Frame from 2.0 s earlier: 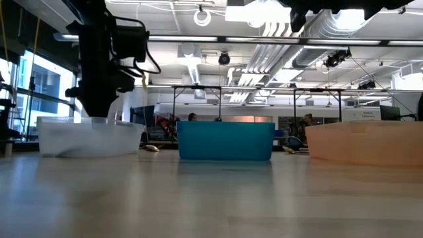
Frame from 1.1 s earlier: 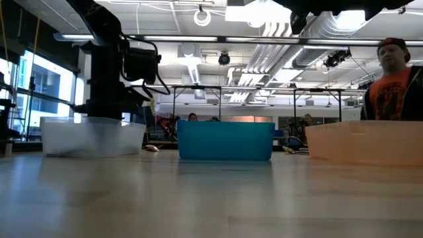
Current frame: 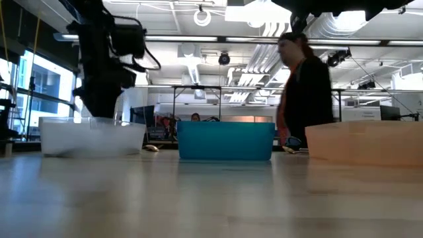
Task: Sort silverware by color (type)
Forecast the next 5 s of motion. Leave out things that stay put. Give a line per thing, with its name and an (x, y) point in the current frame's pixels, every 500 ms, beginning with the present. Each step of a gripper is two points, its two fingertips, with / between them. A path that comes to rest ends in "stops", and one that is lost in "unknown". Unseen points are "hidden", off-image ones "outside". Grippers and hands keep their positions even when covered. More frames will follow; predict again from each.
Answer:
robot's left gripper: (103, 122)/(110, 122) (153, 11)/(155, 1) outside outside outside outside stops

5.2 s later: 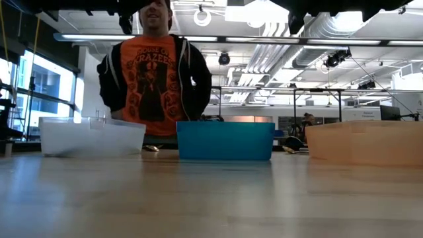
silver utensil: hidden hidden hidden hidden hidden hidden hidden hidden (157, 112) (156, 75) (154, 28)
robot's left gripper: outside (152, 78)/(152, 78) (138, 126)/(138, 126) (136, 139)/(137, 139) (133, 144)/(137, 145) (133, 144)/(136, 145) (133, 147)/(136, 148) (132, 144)/(132, 145) (143, 118)/(143, 118) (172, 73)/(172, 73) outside
robot's right gripper: outside outside (270, 10)/(270, 10) (271, 13)/(271, 13) (271, 13)/(271, 13) (271, 13)/(271, 13) (271, 13)/(271, 13) (271, 14)/(271, 14) (270, 19)/(270, 19) (270, 19)/(270, 19) (271, 13)/(271, 13)

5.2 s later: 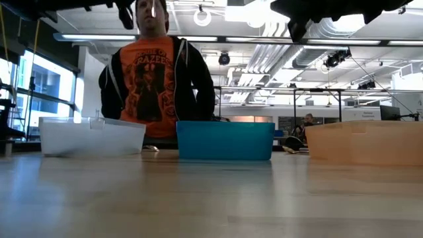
silver utensil: (153, 9) (153, 13) (152, 13) (152, 13) (140, 31) (111, 77) (87, 114) hidden hidden hidden hidden
robot's left gripper: outside outside outside outside outside (140, 66)/(140, 66) (107, 118)/(107, 118) (97, 144)/(97, 144) (94, 149)/(95, 149) (94, 145)/(99, 146) (104, 134)/(110, 134)
robot's right gripper: (270, 7)/(270, 7) outside outside outside outside outside (263, 9)/(263, 9) stops

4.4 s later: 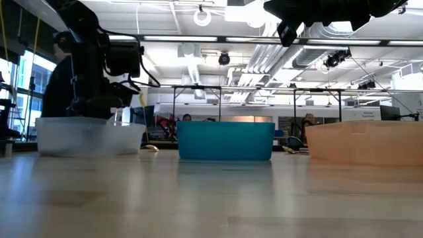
robot's left gripper: (95, 146)/(99, 146) (98, 140)/(105, 140) (119, 90)/(124, 91) (146, 12)/(149, 3) outside outside outside outside outside outside outside
robot's right gripper: (263, 9)/(263, 9) (263, 9)/(263, 9) (263, 7)/(263, 7) (262, 1)/(262, 1) outside outside outside outside stops

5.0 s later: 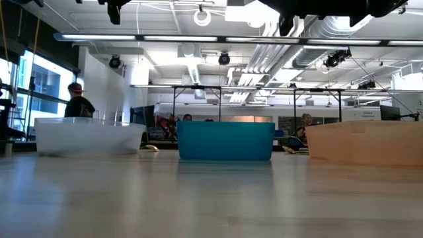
robot's right gripper: outside outside (260, 33)/(265, 40) (300, 102)/(314, 103) (311, 129)/(326, 127) (330, 138)/(346, 135) (330, 146)/(347, 143) (326, 147)/(343, 144) (322, 138)/(338, 134) (338, 142)/(357, 141) (331, 152)/(351, 151)

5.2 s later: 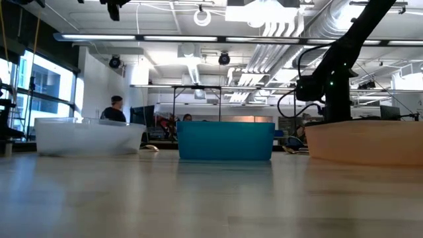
robot's right gripper: (332, 155)/(351, 154) (329, 153)/(347, 153) (324, 147)/(342, 147) (321, 151)/(340, 151) (325, 156)/(338, 155) (327, 157)/(330, 157) (328, 146)/(331, 146) (329, 137)/(331, 137) (317, 136)/(320, 136) (300, 137)/(303, 137) (287, 107)/(289, 108)

